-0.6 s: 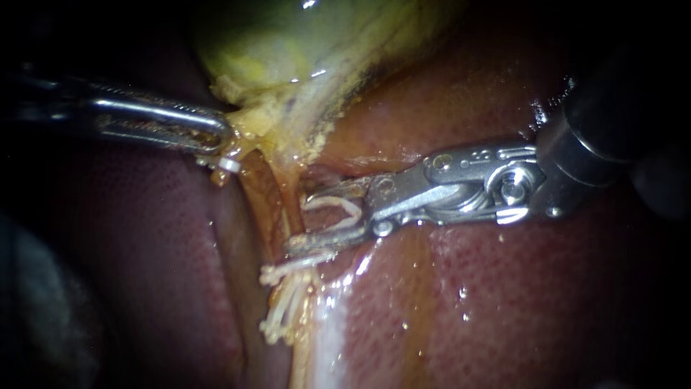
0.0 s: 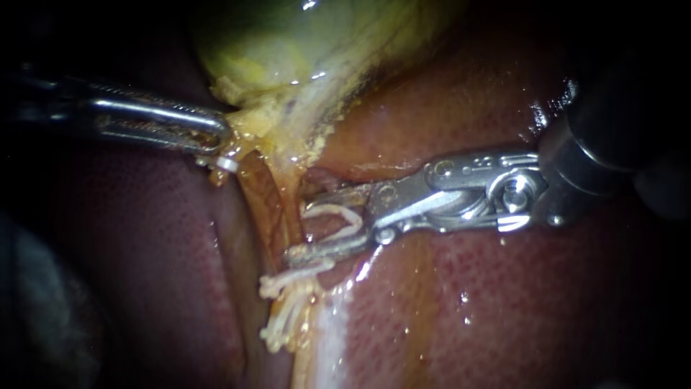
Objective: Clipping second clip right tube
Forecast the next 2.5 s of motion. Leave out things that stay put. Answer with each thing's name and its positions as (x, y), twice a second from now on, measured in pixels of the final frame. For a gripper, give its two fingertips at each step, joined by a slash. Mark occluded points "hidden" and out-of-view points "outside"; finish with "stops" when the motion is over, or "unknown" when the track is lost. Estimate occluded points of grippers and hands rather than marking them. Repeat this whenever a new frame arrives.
white surgical clip: (328, 227) (320, 254) (300, 270) (283, 272) (268, 293) (258, 296)
thin reddish tissue tube: (294, 225) (298, 229) (299, 230) (288, 230) (277, 237) (272, 239)
right gripper: (294, 209)/(285, 259) (286, 231)/(274, 290) (263, 251)/(257, 305) (242, 253)/(235, 307) (226, 274)/(220, 330) (215, 283)/(209, 325)

